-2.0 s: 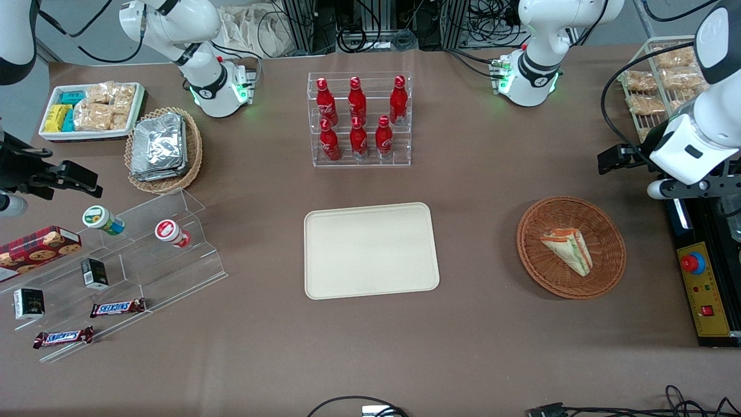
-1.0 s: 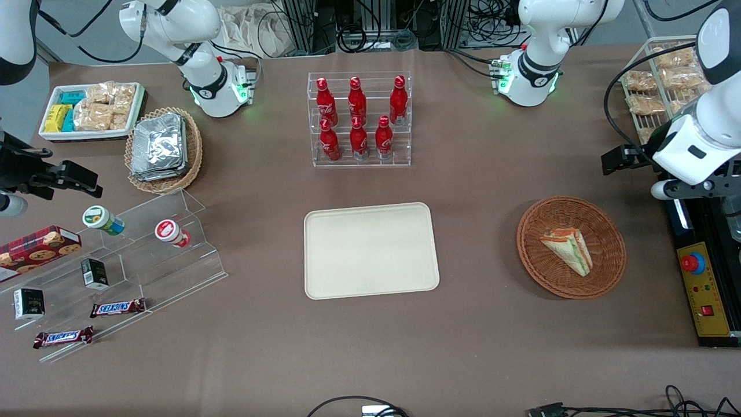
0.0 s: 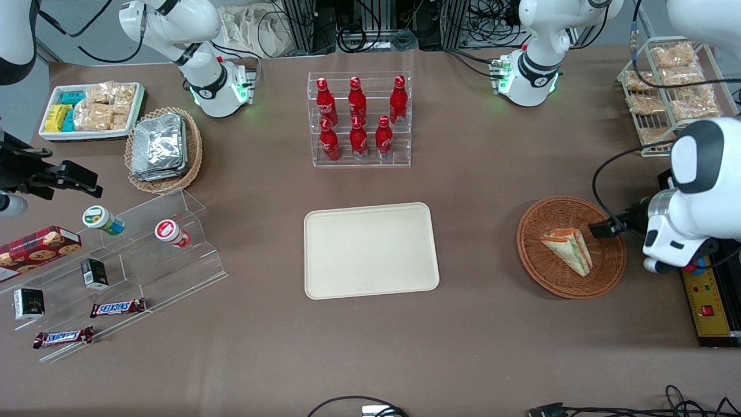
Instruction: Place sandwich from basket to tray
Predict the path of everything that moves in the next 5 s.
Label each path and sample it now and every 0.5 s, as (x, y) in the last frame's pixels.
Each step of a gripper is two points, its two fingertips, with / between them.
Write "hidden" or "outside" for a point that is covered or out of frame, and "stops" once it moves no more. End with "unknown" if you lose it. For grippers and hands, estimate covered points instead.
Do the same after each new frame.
triangular sandwich: (568, 249) (568, 249) (568, 249) (568, 249) (568, 249) (567, 249) (559, 241) (518, 234) (475, 226) (442, 229) (421, 236)
gripper: (592, 229)/(625, 213) (590, 254)/(614, 232) (576, 261)/(597, 239) (564, 262)/(584, 240) (556, 259)/(573, 240) (559, 254)/(566, 246) (552, 246)/(560, 239) (500, 236)/(509, 231) (461, 229)/(472, 227) (421, 228)/(432, 228) (409, 235)/(420, 235)

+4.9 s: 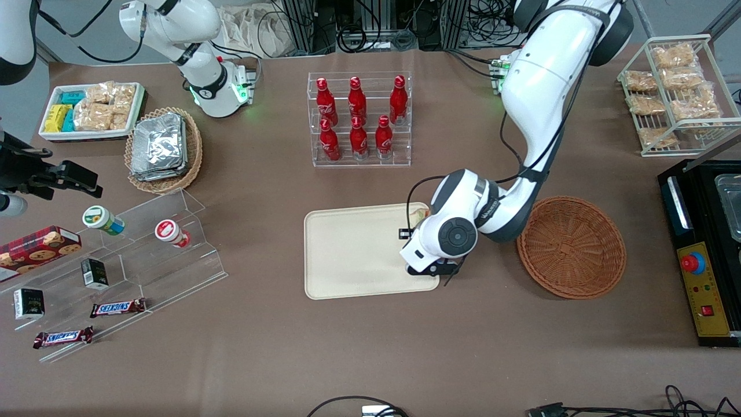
gripper: (412, 234)/(423, 233) (407, 237)/(420, 237) (399, 244)/(429, 243) (435, 248)/(469, 245) (531, 216)/(570, 208) (611, 191)/(657, 186) (605, 187)/(652, 183) (598, 180)/(644, 176) (612, 175)/(660, 172) (621, 174)/(668, 171) (619, 173)/(667, 170)

